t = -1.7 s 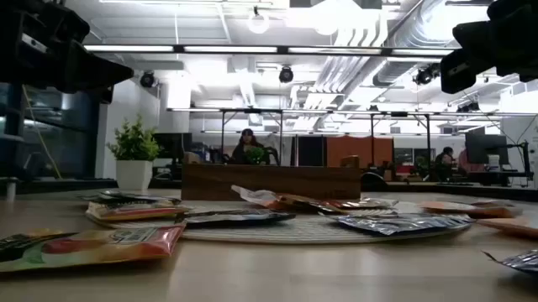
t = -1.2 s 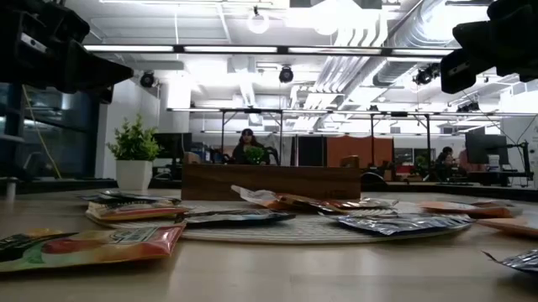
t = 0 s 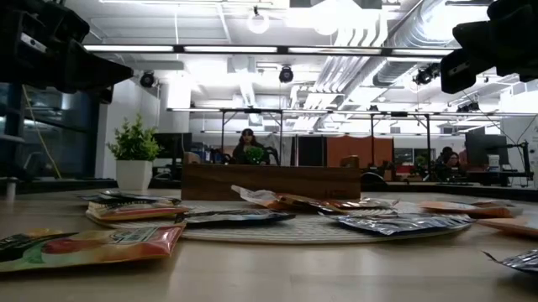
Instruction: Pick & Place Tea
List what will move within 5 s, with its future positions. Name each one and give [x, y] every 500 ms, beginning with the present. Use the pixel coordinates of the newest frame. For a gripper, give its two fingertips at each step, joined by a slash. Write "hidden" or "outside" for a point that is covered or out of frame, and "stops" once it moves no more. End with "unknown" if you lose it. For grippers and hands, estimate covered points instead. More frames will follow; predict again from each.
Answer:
robot's right gripper: [457, 29]/[455, 30] [457, 29]/[455, 30] [457, 29]/[455, 30] [457, 27]/[455, 29] [439, 39]/[434, 43] [440, 49]/[423, 71] [474, 95]/[458, 114] outside/[503, 142] [525, 174]/[483, 176] [510, 201]/[472, 199] [493, 206]/[472, 203]

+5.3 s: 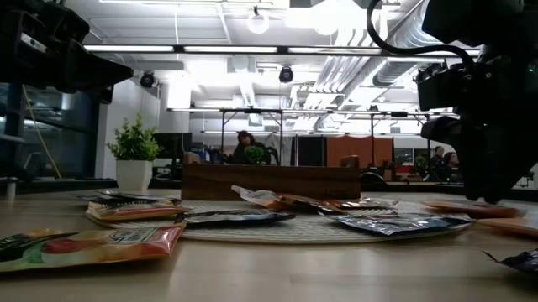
orange tea packet: [474, 209] [473, 208] [459, 206] [446, 202] [434, 193] [402, 137] [368, 89] [340, 67] [322, 107] [316, 124] [318, 120]
white and orange Tazo tea packet: [470, 206] [470, 206] [462, 207] [455, 207] stops
robot's right gripper: [488, 206]/[472, 203] [482, 205]/[465, 202] [454, 213]/[435, 203] [457, 213]/[448, 209] [450, 196]/[450, 196] [409, 111]/[409, 111] [354, 21]/[354, 21] [348, 32]/[348, 32] [325, 85]/[325, 85] [312, 105]/[312, 105] [320, 94]/[320, 94]

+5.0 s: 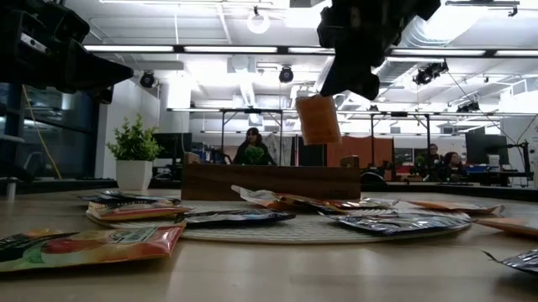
orange tea packet: [318, 120] [319, 128] [320, 137] [322, 146] [323, 156] [325, 167] [324, 166] [329, 160] [329, 165] [325, 169] [324, 169]
robot's right gripper: [320, 94]/[320, 94] [328, 82]/[328, 82] [324, 111]/[324, 111] [326, 123]/[326, 123] [325, 153]/[325, 153] [332, 167]/[332, 167] [327, 160]/[327, 161] [339, 153]/[339, 153] [331, 150]/[331, 150] stops

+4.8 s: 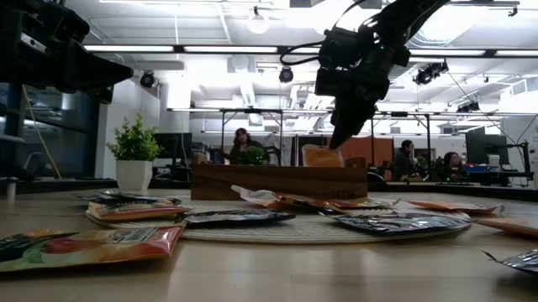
robot's right gripper: [329, 148]/[328, 148] [329, 149]/[329, 151] [363, 119]/[367, 125] [461, 135]/[474, 148] [476, 182]/[496, 195] [468, 201]/[487, 213] [458, 198]/[476, 211] [454, 197]/[472, 211] [461, 207]/[473, 216] [470, 214]/[470, 214] [451, 198]/[451, 198]

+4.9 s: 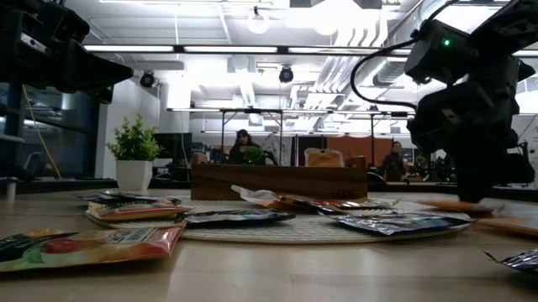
white and orange Tazo tea packet: [460, 206] [426, 166] [392, 127] [361, 122] [330, 125] [326, 129] [324, 151] [325, 163] stops
robot's right gripper: [459, 206]/[459, 206] [424, 153]/[424, 153] [390, 106]/[390, 106] [347, 106]/[347, 106] [324, 107]/[324, 107] [320, 113]/[320, 113] [318, 132]/[318, 132] [319, 142]/[319, 142] [324, 144]/[324, 144] [323, 145]/[323, 145] [319, 146]/[319, 146]

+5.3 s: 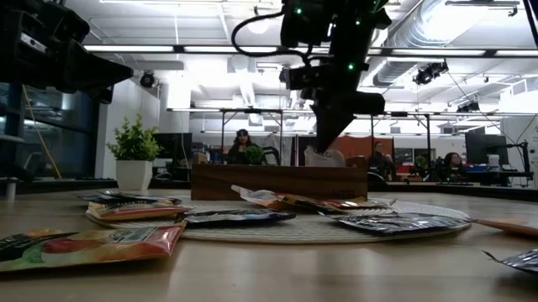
robot's right gripper: [318, 153]/[318, 153] [315, 152]/[315, 152] [315, 153]/[314, 152] [315, 150]/[312, 144] [322, 122]/[321, 118] [398, 103]/[397, 106] [527, 122]/[526, 133] outside outside outside outside

